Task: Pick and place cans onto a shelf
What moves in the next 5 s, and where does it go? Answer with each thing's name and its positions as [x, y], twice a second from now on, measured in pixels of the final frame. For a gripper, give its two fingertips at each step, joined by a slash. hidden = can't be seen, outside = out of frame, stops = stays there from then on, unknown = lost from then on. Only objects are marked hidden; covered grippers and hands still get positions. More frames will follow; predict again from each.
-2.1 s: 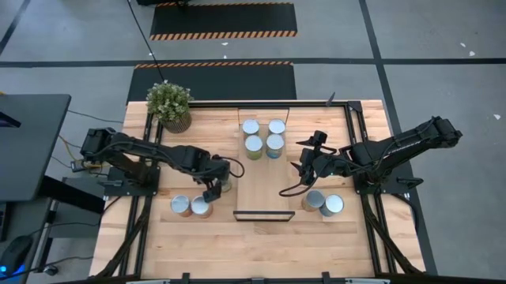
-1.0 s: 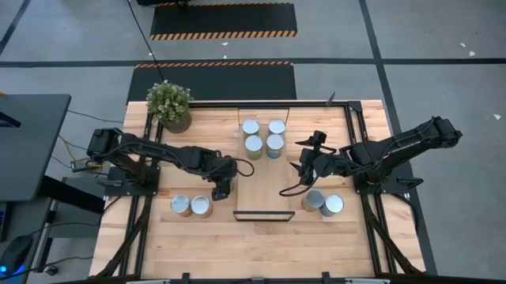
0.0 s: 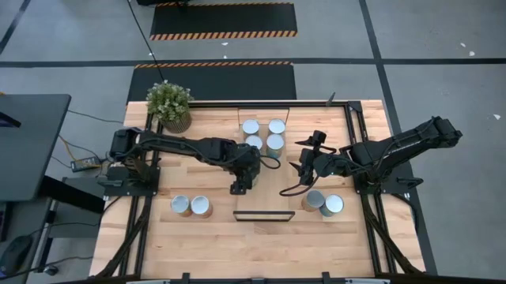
green can: [251, 174] [250, 172] [250, 166] [253, 162] [253, 161] [253, 161] [253, 161] [251, 162] stops
robot's left gripper: [251, 166]/[250, 183] [252, 159]/[249, 179] [245, 146]/[243, 167] [240, 147]/[239, 168] [234, 147]/[236, 167] [233, 145]/[238, 164] [235, 144]/[242, 163] [234, 142]/[242, 161] [234, 143]/[241, 160] [235, 142]/[243, 159] [237, 155]/[242, 173]
robot's right gripper: [290, 162]/[295, 143] [290, 163]/[295, 144] [290, 163]/[295, 144] [285, 168]/[289, 148] [269, 169]/[271, 150] [267, 166]/[267, 147] [263, 156]/[264, 138] [261, 162]/[261, 144] [262, 157]/[264, 139] [261, 167]/[261, 149] [261, 175]/[260, 156]

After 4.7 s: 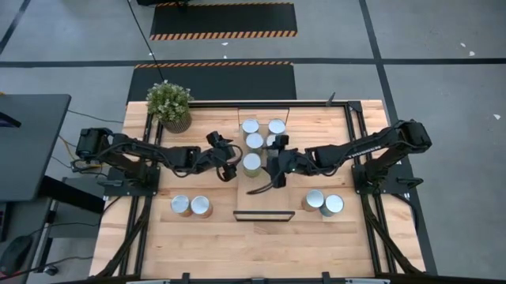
robot's left gripper: [233, 142]/[241, 160] [239, 151]/[245, 170] [238, 147]/[245, 165] [232, 138]/[239, 156] [226, 116]/[237, 132] [232, 112]/[243, 127] [231, 118]/[240, 134] [237, 136]/[243, 154] [239, 128]/[246, 147] stops
robot's right gripper: [262, 167]/[263, 148] [258, 173]/[258, 154] [259, 165]/[260, 146] [276, 155]/[279, 136] [293, 129]/[300, 113] [283, 126]/[290, 110] [288, 128]/[295, 111] [293, 173]/[297, 156] [300, 194]/[309, 179] [302, 204]/[313, 189] [310, 214]/[319, 198]

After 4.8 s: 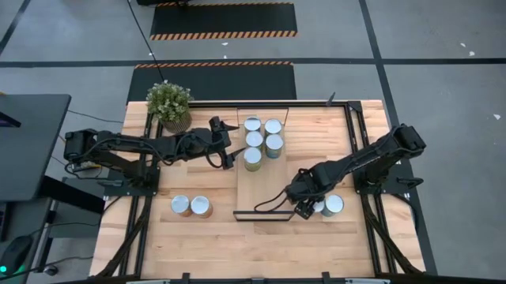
orange can: [313, 205] [313, 205] [314, 206] [315, 202] [314, 188] [299, 174] [284, 169] [277, 171] stops
robot's left gripper: [239, 128]/[245, 148] [238, 129]/[244, 148] [238, 129]/[245, 148] [238, 129]/[244, 148] [238, 130]/[244, 149] [231, 134]/[237, 154] [231, 139]/[234, 159] stops
robot's right gripper: [307, 210]/[317, 195] [311, 215]/[319, 199] [311, 215]/[318, 198] [313, 206]/[318, 189] [312, 194]/[316, 176] [299, 178]/[302, 160] [282, 173]/[284, 155] [274, 177]/[274, 159] [271, 174]/[271, 155] [293, 173]/[295, 153] [289, 176]/[293, 158]

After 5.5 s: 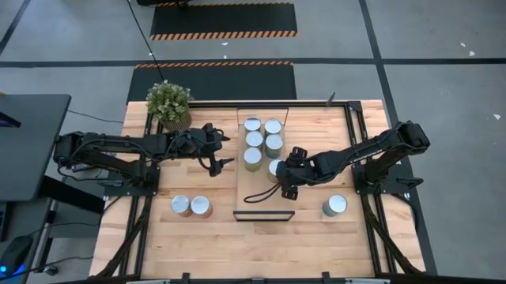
robot's right gripper: [280, 181]/[285, 164] [286, 185]/[289, 167] [289, 182]/[293, 163] [291, 177]/[296, 158] [293, 176]/[298, 158] [307, 183]/[312, 165] [316, 185]/[322, 168] [299, 177]/[306, 159] [287, 180]/[290, 161] [288, 168]/[293, 150] [287, 177]/[290, 159]

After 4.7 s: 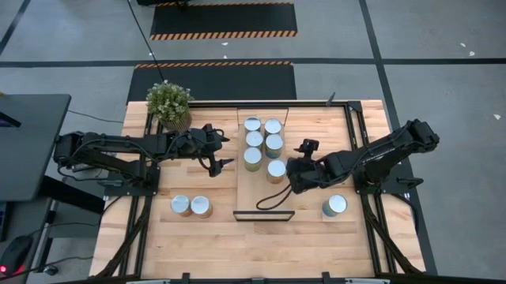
robot's right gripper: [290, 168]/[295, 150] [286, 175]/[289, 157] [286, 173]/[289, 155] [276, 174]/[280, 155] [271, 182]/[274, 162] [268, 177]/[270, 158] [266, 167]/[270, 148] [288, 182]/[291, 162] [318, 198]/[327, 180] [327, 210]/[340, 194] [329, 212]/[341, 197]

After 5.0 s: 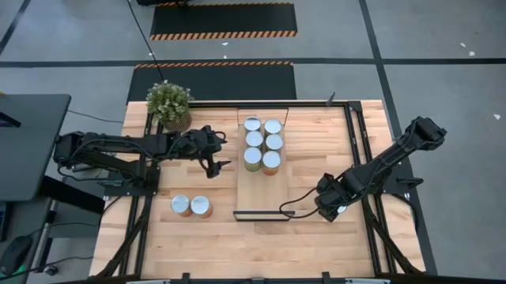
teal can: [334, 205] [330, 202] [317, 196] [303, 191] [291, 186] [286, 186] [282, 185] [278, 184] stops
robot's left gripper: [227, 143]/[231, 161] [227, 142]/[230, 162] [229, 149]/[232, 167] [228, 150]/[232, 168] [228, 150]/[232, 168] [229, 151]/[233, 168] [229, 151]/[233, 168] [228, 151]/[233, 168] [228, 151]/[233, 168] [230, 154]/[233, 171] [234, 159]/[233, 179]
robot's right gripper: [329, 212]/[341, 197] [325, 207]/[333, 192] [310, 198]/[317, 183] [301, 194]/[306, 178] [284, 194]/[282, 175] [282, 194]/[277, 176] [281, 191]/[276, 171] [288, 191]/[284, 169] [295, 183]/[294, 162] [287, 171]/[288, 151] [297, 172]/[298, 152]

